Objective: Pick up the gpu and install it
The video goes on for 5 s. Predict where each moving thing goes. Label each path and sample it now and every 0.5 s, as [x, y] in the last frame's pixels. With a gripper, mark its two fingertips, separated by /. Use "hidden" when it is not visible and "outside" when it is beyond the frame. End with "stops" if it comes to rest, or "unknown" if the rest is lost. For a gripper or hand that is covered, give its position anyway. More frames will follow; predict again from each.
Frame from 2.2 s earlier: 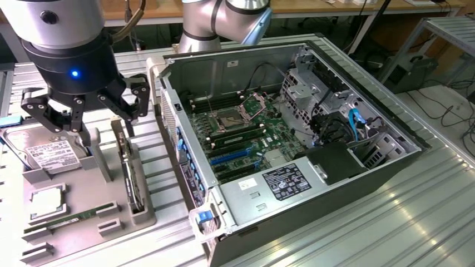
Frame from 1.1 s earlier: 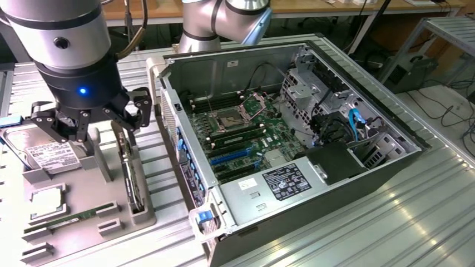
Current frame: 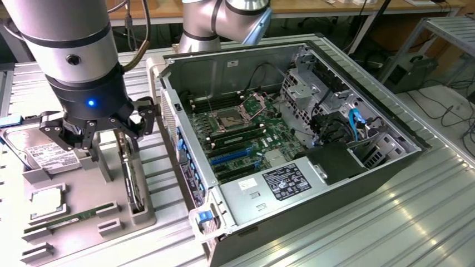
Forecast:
gripper: [135, 149]/[98, 157] [135, 151]/[99, 159] [136, 154]/[101, 162] [137, 156]/[102, 164] [137, 159]/[103, 167] [138, 161]/[103, 169] [138, 163]/[104, 171] [139, 166]/[106, 174] [140, 169]/[108, 177] stops

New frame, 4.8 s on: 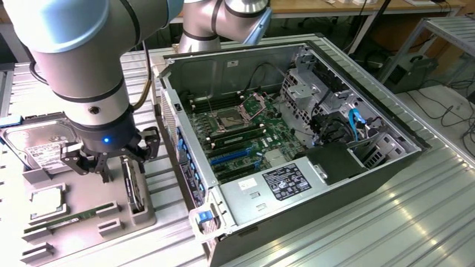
graphics card: [131, 173] [131, 173] [131, 173] [131, 173] [131, 173] [131, 173] [130, 170] [128, 168] [127, 165] [126, 163] [126, 161]
gripper: [141, 170]/[108, 178] [141, 170]/[108, 178] [141, 170]/[108, 178] [141, 170]/[108, 178] [141, 170]/[108, 178] [142, 177]/[114, 185] [136, 178]/[127, 180] [132, 164]/[122, 167] [131, 162]/[121, 165] stops

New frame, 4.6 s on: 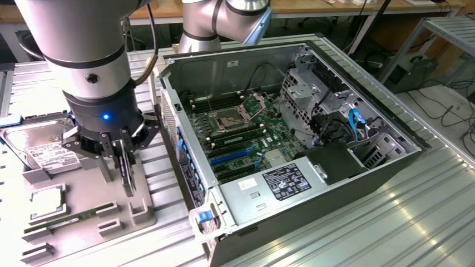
graphics card: [126, 162] [126, 161] [125, 160] [124, 159] [124, 157] [124, 156] [123, 156] stops
gripper: [131, 161]/[120, 164] [131, 160]/[120, 163] [130, 158]/[119, 161] [130, 157]/[119, 160] [130, 156]/[118, 159] [129, 154]/[118, 157] stops

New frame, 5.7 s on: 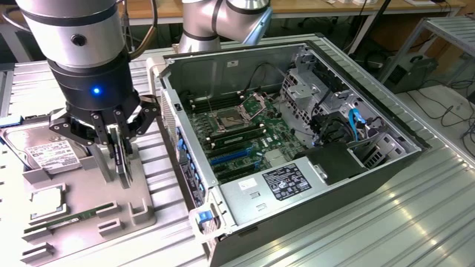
graphics card: [122, 151] [121, 150] [121, 148] [120, 147] [120, 145] [119, 144] [118, 142] [117, 140] [117, 137] [115, 134] [114, 130]
gripper: [128, 151]/[116, 153] [127, 149]/[115, 152] [127, 147]/[115, 150] [126, 146]/[114, 149] [126, 144]/[113, 147] [125, 142]/[113, 145] [125, 141]/[112, 144] [124, 139]/[111, 141] [123, 136]/[110, 139] [122, 132]/[109, 135] [121, 129]/[107, 131]

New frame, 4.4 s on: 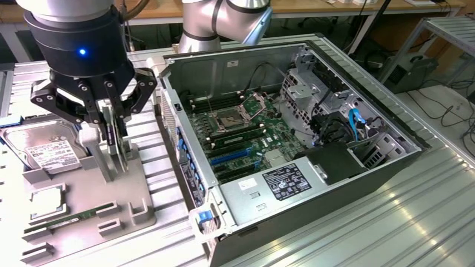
graphics card: [116, 134] [114, 131] [113, 127] [112, 125] [111, 122] [110, 120] [109, 117] [108, 114] [107, 111] [106, 107] [105, 104]
gripper: [122, 133]/[109, 136] [121, 129]/[108, 132] [120, 126]/[106, 129] [119, 123]/[105, 126] [118, 121]/[104, 123] [118, 118]/[103, 121] [117, 116]/[103, 119] [116, 113]/[102, 116] [115, 110]/[100, 112] [114, 107]/[99, 109] [113, 103]/[98, 106]

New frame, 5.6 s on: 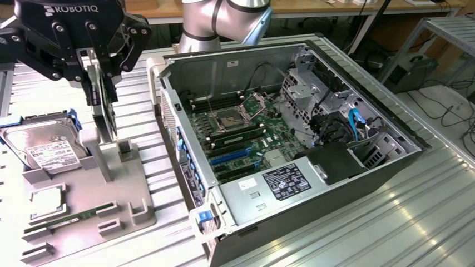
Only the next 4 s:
graphics card: [104, 100] [102, 95] [101, 90] [99, 87] [99, 87] [102, 86] [106, 86] [110, 85] [114, 84]
gripper: [112, 98]/[96, 101] [110, 93]/[94, 96] [108, 88]/[92, 90] [107, 85]/[91, 87] [107, 85]/[91, 87] [110, 85]/[93, 87] [115, 84]/[99, 86] [119, 83]/[103, 85] [123, 83]/[107, 85]

